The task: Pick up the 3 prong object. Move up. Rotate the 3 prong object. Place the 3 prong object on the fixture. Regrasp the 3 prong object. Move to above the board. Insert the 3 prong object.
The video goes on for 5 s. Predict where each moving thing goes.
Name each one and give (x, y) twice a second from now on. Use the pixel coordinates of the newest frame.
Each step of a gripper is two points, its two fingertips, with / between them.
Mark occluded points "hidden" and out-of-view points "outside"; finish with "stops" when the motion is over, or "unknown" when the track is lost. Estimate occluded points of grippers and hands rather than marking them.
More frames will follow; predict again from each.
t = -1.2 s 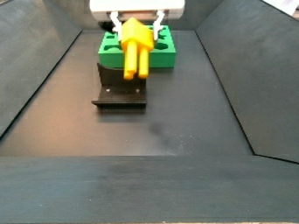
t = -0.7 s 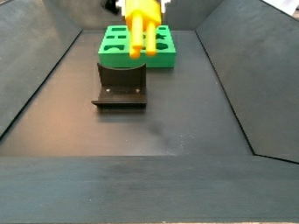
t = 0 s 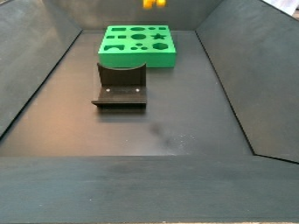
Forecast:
yellow three-prong object: (154, 2) hidden hidden hidden (146, 1) (146, 4) (142, 12) (135, 16) (133, 21) (134, 25) (136, 27)
gripper: outside outside outside outside outside outside (138, 1)/(148, 2) (130, 7)/(139, 10) (129, 13)/(138, 16) (128, 18)/(137, 20) (133, 21)/(142, 23)

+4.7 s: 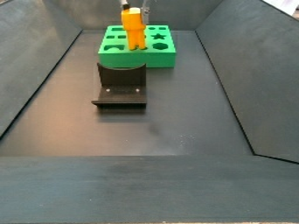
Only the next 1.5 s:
yellow three-prong object: (134, 27) (137, 28) (138, 34) (138, 42)
gripper: (131, 20)/(140, 22) (134, 21)/(143, 23) (135, 26)/(143, 29) (136, 36)/(144, 39)

